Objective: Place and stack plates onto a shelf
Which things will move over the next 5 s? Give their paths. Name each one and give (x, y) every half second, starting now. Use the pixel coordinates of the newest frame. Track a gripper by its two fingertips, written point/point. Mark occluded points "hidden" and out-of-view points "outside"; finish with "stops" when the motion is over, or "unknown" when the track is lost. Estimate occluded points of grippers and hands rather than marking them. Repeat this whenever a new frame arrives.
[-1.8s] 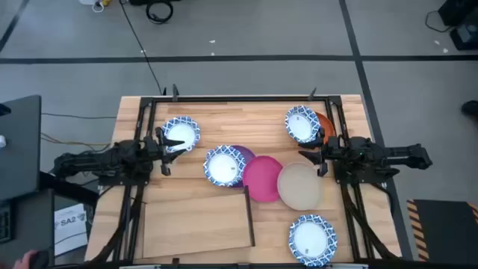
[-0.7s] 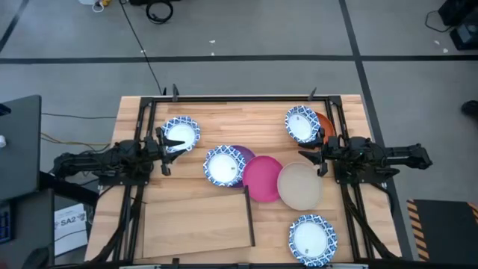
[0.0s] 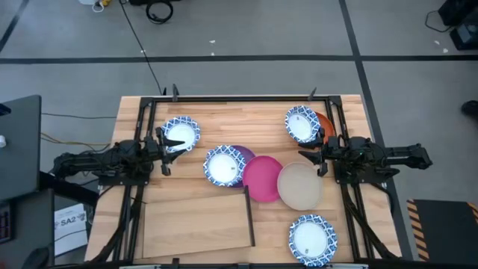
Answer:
robot's right gripper: (298, 151)/(298, 145) (298, 151)/(298, 145) (303, 138)/(304, 133) (301, 126)/(304, 121) (297, 113)/(301, 110) (287, 115)/(291, 113) (284, 119)/(289, 117) (284, 121)/(289, 119) (284, 122)/(289, 120) (284, 125)/(289, 124) (286, 125)/(288, 125)

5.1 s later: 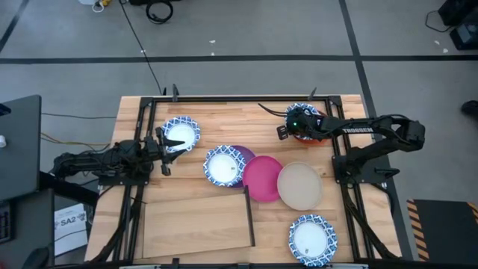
blue patterned paper plate: (302, 121) (300, 120) (298, 119) (290, 112) (276, 110) (265, 116) (259, 124) (257, 129) (256, 131) (255, 138) (254, 143)
robot's left gripper: (185, 143)/(187, 150) (185, 143)/(187, 150) (185, 143)/(187, 150) (185, 143)/(186, 149) (182, 138)/(183, 145) (185, 137)/(186, 144) (204, 132)/(206, 140) (229, 129)/(231, 137) (248, 128)/(249, 137) (247, 137)/(247, 145) (248, 143)/(247, 150)
robot's right gripper: (286, 125)/(287, 125) (287, 125)/(287, 125) (288, 121)/(288, 121) (286, 116)/(287, 116) (271, 117)/(271, 117) (266, 130)/(266, 129) (265, 139)/(265, 139) (265, 143)/(265, 143) (265, 144)/(265, 144) (266, 149)/(266, 149) (267, 150)/(267, 150)

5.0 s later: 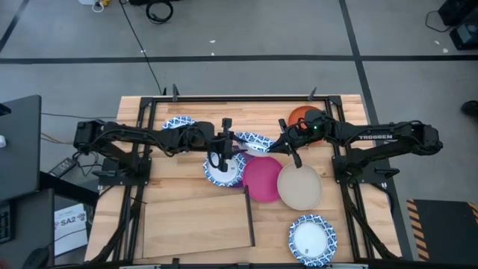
blue patterned paper plate: (254, 143) (254, 144) (255, 141) (256, 140) (256, 140) (254, 146) (238, 170) (223, 194) (215, 209) (222, 209) (226, 212)
robot's left gripper: (248, 143)/(247, 150) (248, 146)/(247, 147) (248, 146)/(247, 147) (248, 146)/(248, 147) (247, 146)/(247, 147) (246, 151)/(246, 152) (223, 176)/(223, 178) (207, 207)/(207, 208) (200, 221)/(199, 222) (214, 222)/(214, 223) (214, 228)/(213, 229)
robot's right gripper: (267, 150)/(267, 150) (266, 150)/(266, 149) (266, 148)/(265, 143) (266, 147)/(264, 138) (276, 139)/(275, 130) (286, 131)/(286, 123) (286, 127)/(287, 119) stops

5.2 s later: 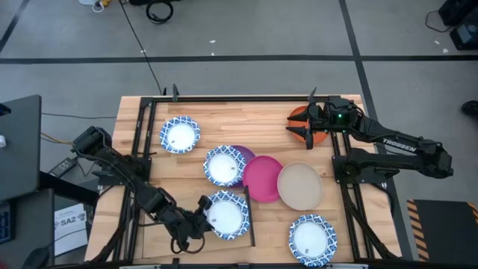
robot's left gripper: (214, 228)/(213, 230) (215, 228)/(212, 234) (216, 228)/(212, 235) (216, 220)/(213, 227) (210, 176)/(209, 183) (205, 138)/(206, 144) (201, 122)/(203, 128) stops
robot's right gripper: (286, 127)/(287, 119) (286, 127)/(287, 119) (286, 127)/(287, 119) (286, 127)/(287, 120) (284, 129)/(286, 122) (280, 124)/(283, 118) (283, 128)/(288, 123) (285, 130)/(291, 126) (287, 133)/(293, 129) stops

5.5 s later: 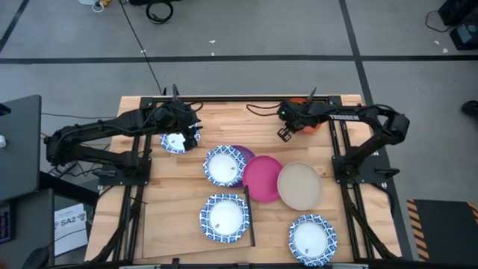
orange plate: (303, 115) (280, 115) (257, 116) (244, 122) (238, 131) (233, 141) (231, 143) (230, 144) (229, 144) (228, 142) (225, 139)
robot's left gripper: (201, 121)/(203, 127) (201, 120)/(203, 126) (209, 126)/(210, 132) (218, 134)/(217, 141) (219, 138)/(217, 145) (219, 148)/(217, 154) (217, 155)/(216, 159) stops
robot's right gripper: (289, 127)/(289, 127) (275, 129)/(275, 129) (257, 135)/(257, 135) (250, 146)/(250, 145) (248, 157)/(248, 157) (248, 160)/(248, 159) (248, 160)/(247, 159) (247, 159)/(246, 157) (246, 156)/(244, 150) (244, 154)/(242, 146) (244, 149)/(243, 141)

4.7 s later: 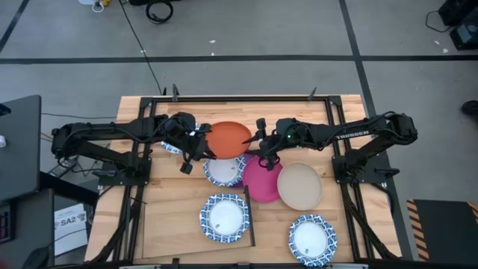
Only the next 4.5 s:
orange plate: (228, 140) (223, 139) (214, 139) (198, 155) (187, 176) (180, 194) (174, 212) (174, 215) (175, 218) (175, 221)
robot's left gripper: (216, 157)/(216, 159) (216, 155)/(215, 157) (207, 157)/(207, 157) (194, 172)/(194, 172) (177, 199)/(177, 200) (170, 217)/(170, 217) (171, 233)/(171, 233) (170, 238)/(170, 240) (169, 241)/(169, 242) (175, 247)/(175, 248)
robot's right gripper: (244, 151)/(242, 143) (245, 143)/(244, 135) stops

